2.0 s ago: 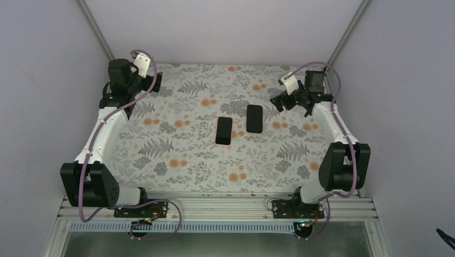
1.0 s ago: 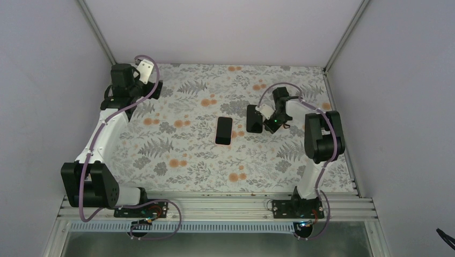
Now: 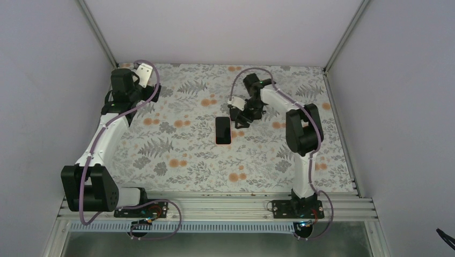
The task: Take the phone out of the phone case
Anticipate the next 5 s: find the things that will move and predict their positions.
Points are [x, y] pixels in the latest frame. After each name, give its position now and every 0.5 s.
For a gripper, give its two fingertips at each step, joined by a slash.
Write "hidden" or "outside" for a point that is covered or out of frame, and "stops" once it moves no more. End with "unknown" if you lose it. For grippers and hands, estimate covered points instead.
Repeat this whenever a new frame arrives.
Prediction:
black phone with magenta edge: [243, 115] [244, 114] [244, 114] [243, 111] [246, 117] [241, 115] [228, 107] [219, 99] [216, 100] [212, 98] [216, 107]
black phone case: [243, 115] [244, 114] [244, 114] [243, 111] [246, 117] [241, 115] [228, 107] [219, 99] [216, 100] [212, 98] [216, 107]
robot's left gripper: [135, 75]/[159, 84] [130, 74]/[154, 83] [130, 75]/[154, 84] [130, 76]/[153, 85] [145, 78]/[165, 90] [197, 82]/[207, 94] [208, 99]/[215, 101] [216, 101]/[218, 101] [214, 104]/[214, 104] [203, 99]/[204, 101] [210, 109]/[210, 111]
robot's right gripper: [237, 128]/[242, 116] [248, 121]/[245, 104] [248, 122]/[245, 106] [249, 119]/[248, 103] [251, 120]/[250, 108] [241, 122]/[242, 108] [233, 115]/[235, 101] [223, 105]/[226, 89] [224, 113]/[227, 92] [232, 118]/[236, 100] [232, 115]/[236, 99]

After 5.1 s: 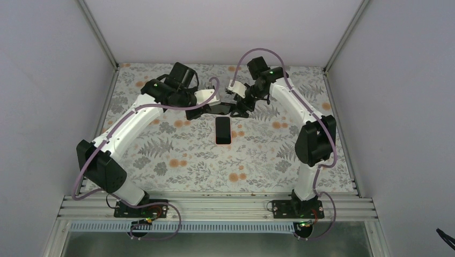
black phone with magenta edge: [217, 109] [227, 127] [224, 123] [225, 121] [225, 119] [225, 118] [225, 117] [224, 112] [225, 115] [224, 113] [218, 110]
black phone case: [217, 109] [227, 127] [224, 123] [225, 121] [225, 119] [225, 118] [225, 117] [224, 112] [225, 115] [224, 113] [218, 110]
robot's left gripper: [210, 109]/[210, 111] [216, 125]/[216, 127] [214, 120]/[214, 123] [215, 119]/[215, 121] [216, 117]/[216, 119] [216, 117]/[216, 119] [215, 116]/[215, 119] [216, 114]/[217, 116] [217, 115]/[217, 117] [216, 110]/[216, 112] [210, 104]/[212, 111]
robot's right gripper: [232, 115]/[237, 99] [236, 103]/[241, 89] [248, 127]/[252, 111] [245, 122]/[250, 106] [244, 121]/[248, 105] [244, 119]/[248, 104] [243, 116]/[247, 102] [241, 108]/[247, 94] [230, 113]/[231, 96] [227, 110]/[226, 102] [222, 111]/[222, 110]

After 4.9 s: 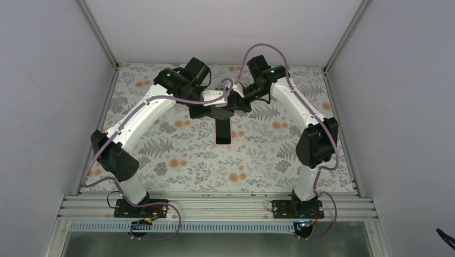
black phone with magenta edge: [218, 111] [215, 103] [218, 50] [226, 34] [227, 32] [230, 31] [228, 31] [230, 27] [231, 28] [234, 28] [194, 50]
black phone case: [218, 111] [215, 103] [218, 50] [226, 34] [227, 32] [230, 31] [228, 31] [230, 27] [231, 28] [234, 28] [265, 69]
robot's left gripper: [210, 110]/[210, 112] [210, 54]/[220, 84] [206, 44]/[222, 70] [210, 42]/[230, 61] [204, 39]/[226, 56] [210, 39]/[231, 57] [214, 41]/[235, 60] [213, 36]/[236, 52] [209, 41]/[226, 41] [226, 44]/[228, 44] [212, 59]/[214, 60]
robot's right gripper: [222, 110]/[222, 110] [223, 112]/[223, 112] [227, 61]/[228, 60] [234, 42]/[235, 42] [235, 41]/[236, 40] [237, 40]/[238, 39] [235, 40]/[236, 40] [235, 37]/[236, 37] [232, 41]/[233, 41] [236, 45]/[237, 44] [267, 60]/[268, 60]

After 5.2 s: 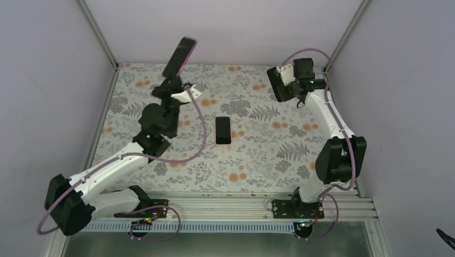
black phone with magenta edge: [179, 58] hidden hidden hidden [169, 126] stops
black phone case: [277, 84] [272, 104] [267, 120] stops
phone in pale pink case: [223, 131] [223, 131] [223, 131] [223, 131] [223, 131] [223, 131] [222, 132] [218, 135] stops
robot's left gripper: [175, 70]/[176, 70] [160, 123]/[161, 124] [175, 129]/[176, 143] [199, 109]/[200, 111] [208, 120]/[208, 120] [213, 121]/[213, 121] [224, 123]/[224, 123] [219, 112]/[224, 124] [176, 63]/[193, 80] [154, 76]/[174, 91] [159, 87]/[177, 102]
robot's right gripper: [283, 90]/[284, 89] [273, 121]/[273, 121] [276, 121]/[286, 117] [271, 118]/[271, 118] [246, 132]/[247, 131] [236, 142]/[237, 141] [214, 143]/[214, 143] [211, 157]/[212, 141] [217, 160]/[223, 141] [222, 150]/[230, 132] [224, 147]/[229, 135]

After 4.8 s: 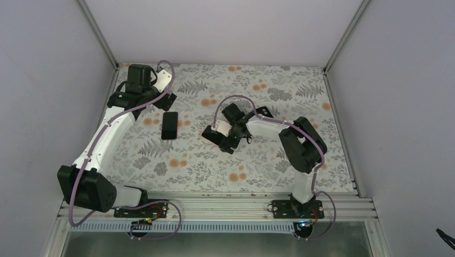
phone in pale pink case: [215, 136] [217, 135] [213, 111] [210, 113] [207, 111] [207, 104] [209, 118] [210, 116] [212, 115] [213, 115] [215, 109]
robot's left gripper: [154, 82]/[174, 96] [176, 103]/[189, 115] [196, 113]/[201, 116] [200, 108]/[202, 109] [201, 109]/[202, 109] [201, 102]/[201, 104] [202, 113]/[202, 116] [203, 111]/[203, 113] [205, 112]/[204, 114] [208, 114]/[208, 116] [213, 109]/[213, 111]
robot's right gripper: [222, 150]/[230, 133] [226, 148]/[232, 135] [223, 125]/[230, 110] [218, 126]/[225, 110] [215, 125]/[222, 108] [226, 129]/[228, 112] [228, 127]/[230, 111] [227, 126]/[229, 110] [228, 124]/[231, 109] [230, 118]/[234, 103] [227, 118]/[234, 101]

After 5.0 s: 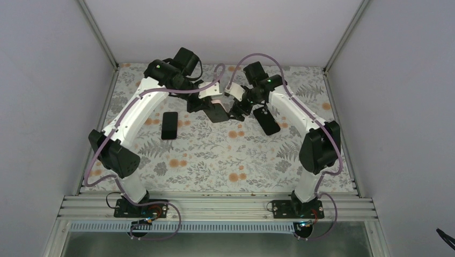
phone in pale pink case: [215, 109] [229, 125] [226, 127] [226, 123] [227, 122] [228, 123] [227, 121] stops
robot's left gripper: [215, 108]/[215, 110] [224, 119]/[224, 121] [222, 122]/[222, 125] [222, 118]/[222, 120] stops
robot's right gripper: [228, 117]/[235, 100] [237, 99]/[249, 83] [244, 117]/[251, 98] [247, 138]/[251, 120] [243, 131]/[248, 113] [246, 93]/[258, 78] [248, 113]/[257, 95] [246, 127]/[253, 108] stops

